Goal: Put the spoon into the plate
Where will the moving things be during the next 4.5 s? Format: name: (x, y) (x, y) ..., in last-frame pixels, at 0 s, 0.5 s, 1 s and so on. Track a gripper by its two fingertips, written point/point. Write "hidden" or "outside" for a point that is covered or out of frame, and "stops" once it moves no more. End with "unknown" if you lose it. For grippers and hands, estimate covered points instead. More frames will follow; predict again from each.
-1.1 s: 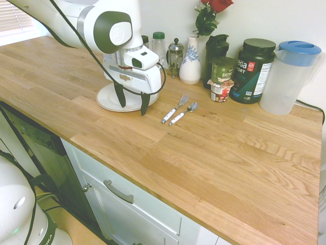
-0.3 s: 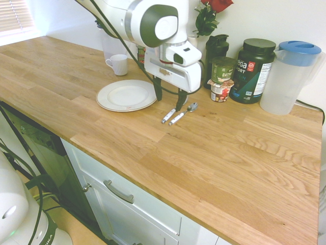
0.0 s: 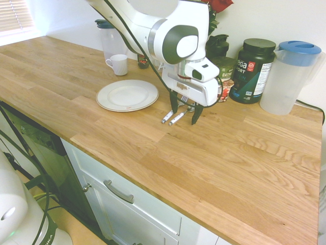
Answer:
white-handled spoon: (184, 114) (186, 115) (186, 115) (187, 116) (187, 110) (171, 91) (128, 77) (121, 88) (124, 93) (125, 94)
gripper: (194, 123)/(177, 113) (195, 127)/(178, 117) (191, 125)/(178, 118) (185, 123)/(179, 120) (182, 121)/(181, 121) (172, 87)/(171, 87) (120, 79)/(119, 79) (117, 93)/(116, 92) (120, 98)/(119, 98) (121, 99)/(120, 98)

